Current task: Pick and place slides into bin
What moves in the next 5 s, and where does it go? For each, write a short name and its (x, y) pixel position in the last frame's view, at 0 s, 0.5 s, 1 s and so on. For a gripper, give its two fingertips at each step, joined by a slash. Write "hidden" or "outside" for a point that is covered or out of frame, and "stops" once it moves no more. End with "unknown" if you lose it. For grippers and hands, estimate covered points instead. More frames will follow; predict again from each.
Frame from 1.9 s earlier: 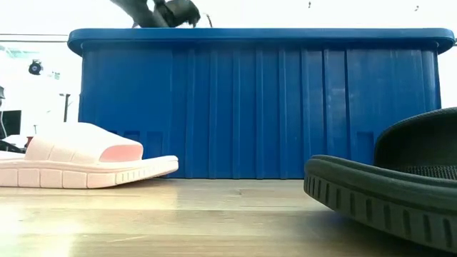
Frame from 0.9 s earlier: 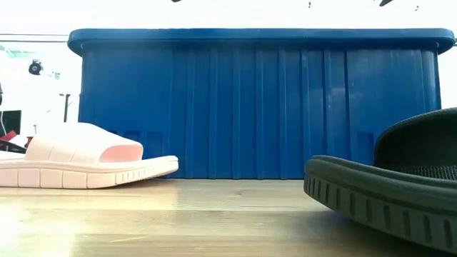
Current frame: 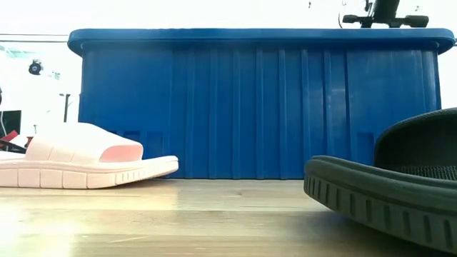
right gripper: (346, 61)/(382, 64) (356, 87)/(392, 91) (369, 106)/(403, 110) (381, 124)/(413, 129) (388, 129)/(419, 133) (392, 134)/(422, 137) (395, 141)/(424, 144) (397, 145)/(425, 148) (399, 147)/(424, 149) (400, 149)/(423, 151) (403, 150)/(421, 151)

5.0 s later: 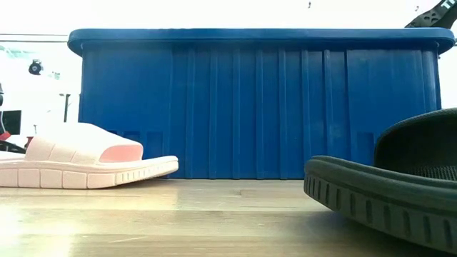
right gripper: (403, 150)/(421, 151) (408, 150)/(420, 151) (411, 150)/(418, 151) (409, 150)/(415, 151) (406, 150)/(412, 151) (405, 150)/(411, 151) (402, 147)/(408, 148) (397, 133)/(403, 135) (389, 109)/(395, 110) (383, 82)/(389, 84) (363, 39)/(367, 41)

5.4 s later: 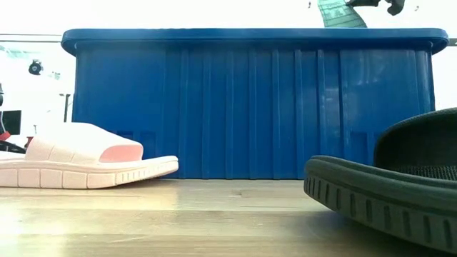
mint green slide sandal: (343, 20) (327, 2) (306, 0) hidden hidden hidden hidden hidden hidden hidden hidden
left gripper: outside outside outside outside outside (200, 43)/(206, 24) (204, 84)/(212, 67) (208, 103)/(219, 89) (210, 117)/(223, 105) (211, 123)/(222, 113) (213, 128)/(221, 123)
right gripper: (345, 1)/(347, 4) (334, 0)/(338, 0) outside outside outside outside outside outside outside outside outside

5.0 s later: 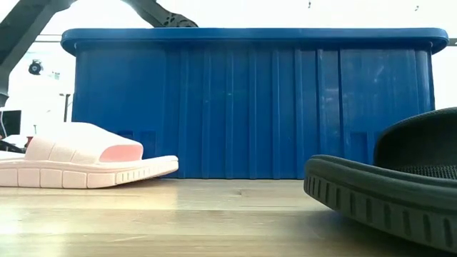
left gripper: (213, 128)/(221, 123) (213, 125)/(221, 119) (204, 94)/(218, 86) (209, 116)/(223, 108) (215, 138)/(229, 131) (218, 150)/(232, 143) (221, 149)/(230, 144) (222, 148)/(229, 145) (226, 148)/(233, 144) (227, 142)/(236, 138) (222, 130)/(235, 125)

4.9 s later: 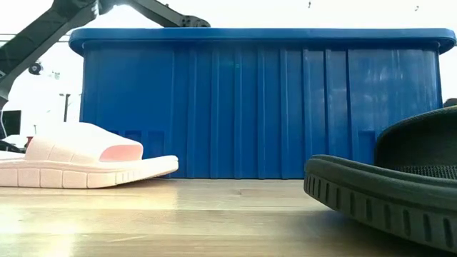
left gripper: (223, 132)/(236, 127) (220, 122)/(233, 116) (214, 103)/(228, 95) (208, 68)/(220, 56) (207, 22)/(214, 7) outside outside outside outside (50, 131)/(91, 109) (60, 152)/(99, 138)

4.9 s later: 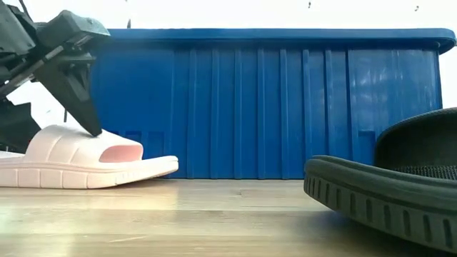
pink slide sandal: (80, 158) (76, 160) (78, 110) hidden hidden (174, 2) (203, 10) (227, 20) (228, 36) hidden hidden
left gripper: (54, 151)/(99, 136) (85, 153)/(98, 148) (95, 97)/(101, 95) outside outside outside outside (222, 4)/(225, 2) (221, 22)/(226, 13) (190, 61)/(208, 50) (159, 85)/(186, 77)

